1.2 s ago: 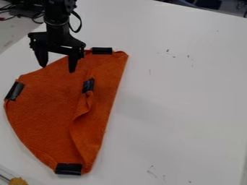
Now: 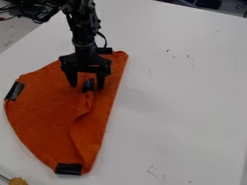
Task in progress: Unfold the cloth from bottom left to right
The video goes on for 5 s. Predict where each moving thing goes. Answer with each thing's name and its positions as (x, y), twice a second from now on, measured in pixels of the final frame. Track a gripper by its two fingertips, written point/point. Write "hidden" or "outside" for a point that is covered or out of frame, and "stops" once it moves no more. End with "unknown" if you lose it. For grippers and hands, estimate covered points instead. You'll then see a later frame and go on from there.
black robot gripper: (74, 87)/(100, 90) (74, 87)/(100, 90) (76, 84)/(102, 88) (83, 88)/(100, 90) (84, 89)/(93, 90) (83, 88)/(91, 89) (75, 84)/(95, 88) (69, 82)/(96, 87) (75, 85)/(91, 87) (84, 86)/(88, 86) (91, 78)/(95, 78)

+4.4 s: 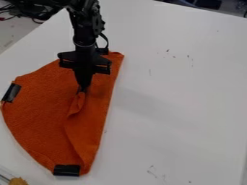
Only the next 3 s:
orange cloth with taped corners: (63, 111) (63, 110) (63, 110) (66, 109) (73, 107) (79, 106) (82, 105)
black robot gripper: (82, 87)/(86, 88) (89, 79)/(93, 80) (96, 71)/(101, 72) (116, 70)/(120, 71) (140, 77)/(144, 78) (151, 84)/(155, 85) (157, 89)/(162, 90)

